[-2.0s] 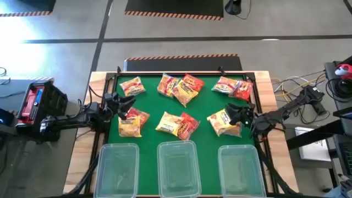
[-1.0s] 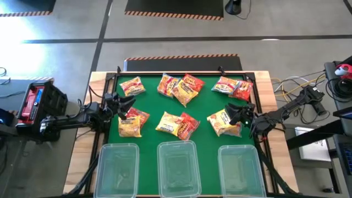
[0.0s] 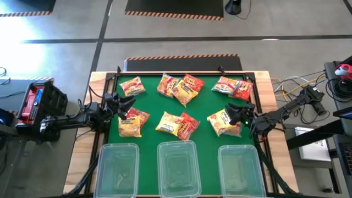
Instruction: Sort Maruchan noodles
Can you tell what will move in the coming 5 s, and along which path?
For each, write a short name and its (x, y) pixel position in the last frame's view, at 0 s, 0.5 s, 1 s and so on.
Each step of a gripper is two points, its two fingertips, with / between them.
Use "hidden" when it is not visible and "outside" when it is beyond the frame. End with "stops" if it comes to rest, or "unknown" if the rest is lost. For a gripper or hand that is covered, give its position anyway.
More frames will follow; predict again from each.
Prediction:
robot's left gripper: (135, 96)/(136, 99) (135, 96)/(136, 99) (135, 96)/(136, 99) (135, 96)/(136, 99) (135, 96)/(136, 99) (134, 96)/(136, 99) (131, 92)/(131, 94) (129, 88)/(130, 89) (131, 87)/(131, 88) (133, 86)/(134, 87) (133, 75)/(137, 76)
robot's right gripper: (224, 107)/(227, 104) (224, 107)/(227, 104) (224, 107)/(227, 104) (224, 107)/(227, 104) (223, 108)/(225, 106) (219, 116)/(220, 114) (220, 115)/(220, 112) (225, 100)/(229, 95) (228, 92)/(233, 88) (229, 87)/(234, 83) (231, 82)/(236, 79)

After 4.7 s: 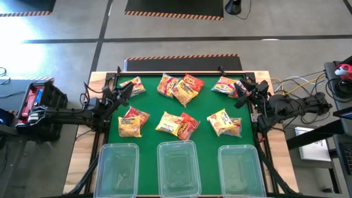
robot's left gripper: (133, 82)/(135, 84) (134, 71)/(138, 73) (149, 71)/(153, 73) (160, 78)/(164, 80) (167, 82)/(170, 82) (169, 83)/(172, 84) (169, 84)/(172, 85) (166, 87)/(169, 88) (165, 87)/(169, 87) (173, 93)/(176, 93) (175, 96)/(178, 96)
robot's right gripper: (229, 86)/(234, 82) (230, 81)/(235, 78) (221, 80)/(226, 79) (216, 82)/(221, 82) (206, 85)/(210, 85) (200, 87)/(204, 87) (192, 88)/(195, 89) (189, 94)/(194, 93) (187, 94)/(191, 92) stops

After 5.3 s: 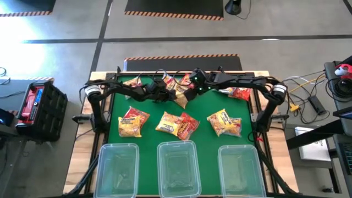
yellow Maruchan noodle packet: (179, 93) (179, 92) (178, 92) (178, 92) (178, 92) (178, 92) (179, 92) (187, 93) (201, 104) (218, 130) (224, 141)
robot's left gripper: (174, 99)/(177, 98) (173, 99)/(176, 98) (172, 99)/(176, 98) (172, 99)/(175, 98) (172, 99)/(175, 98) (173, 99)/(176, 98) (175, 97)/(178, 97) (175, 92)/(178, 92) stops
robot's right gripper: (188, 93)/(192, 91) (190, 87)/(194, 85) (186, 89)/(191, 85) (183, 90)/(188, 87) (182, 92)/(187, 89) (183, 95)/(185, 93) (184, 95)/(186, 93) (193, 94)/(194, 92) (207, 106)/(208, 104) (224, 130)/(224, 127) (240, 148)/(239, 145)

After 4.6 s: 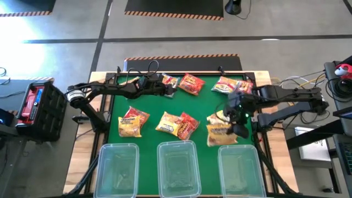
yellow Maruchan noodle packet: (221, 135) (225, 143) (228, 151) (232, 158) (230, 158) (230, 157) (231, 154) stops
robot's left gripper: (174, 90)/(177, 90) (174, 90)/(176, 89) (173, 89)/(176, 89) (172, 90)/(175, 91) (171, 92)/(174, 93) (171, 92)/(174, 93) (171, 92)/(174, 93) (171, 92)/(174, 93) (172, 93)/(175, 93) (172, 93)/(175, 93) (174, 106)/(177, 106)
robot's right gripper: (228, 135)/(227, 132) (240, 150)/(239, 146) (242, 153)/(241, 150) (238, 159)/(238, 155) (234, 159)/(234, 155) (235, 157)/(235, 153) (235, 156)/(236, 152) (235, 157)/(236, 149) (230, 148)/(231, 141) (220, 113)/(223, 107) (203, 103)/(206, 98)

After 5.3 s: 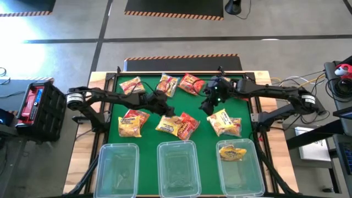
yellow Maruchan noodle packet: (170, 124) (170, 124) (170, 124) (179, 121) (186, 120) (184, 119) (184, 118) (184, 118) stops
red Saucy Noods packet: (187, 126) (187, 126) (187, 126) (196, 127) (204, 128) stops
robot's left gripper: (172, 115)/(175, 116) (159, 121)/(163, 122) (158, 125)/(163, 126) (168, 125)/(172, 125) (174, 125)/(178, 126) (172, 126)/(176, 127) (172, 125)/(175, 126) (171, 125)/(175, 126) (171, 125)/(175, 126) (171, 125)/(175, 126) (173, 122)/(177, 123)
robot's right gripper: (199, 108)/(201, 105) (191, 112)/(193, 110) (191, 116)/(193, 114) (189, 114)/(192, 113) (192, 118)/(194, 116) (194, 113)/(196, 111) (194, 114)/(196, 111) (191, 114)/(194, 111) (185, 116)/(187, 114) (182, 115)/(183, 113) (184, 116)/(185, 115)

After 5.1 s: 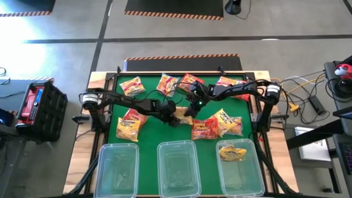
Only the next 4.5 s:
yellow Maruchan noodle packet: (182, 115) (182, 113) (182, 110) (185, 109) (190, 107) (196, 106) (201, 99) (204, 95) (198, 92) (193, 89)
robot's left gripper: (173, 120)/(176, 122) (171, 118)/(175, 120) (172, 117)/(176, 119) (172, 117)/(177, 121) (173, 115)/(178, 119) (179, 100)/(183, 107) (182, 91)/(184, 100) (177, 89)/(180, 97) (181, 88)/(183, 96) (182, 88)/(184, 97)
robot's right gripper: (185, 116)/(185, 115) (186, 114)/(186, 112) (186, 112)/(187, 111) (187, 108)/(188, 107) (196, 109)/(197, 108) (202, 106)/(202, 105) (207, 99)/(207, 97) (210, 97)/(211, 95) (203, 93)/(203, 91) (200, 90)/(200, 87)

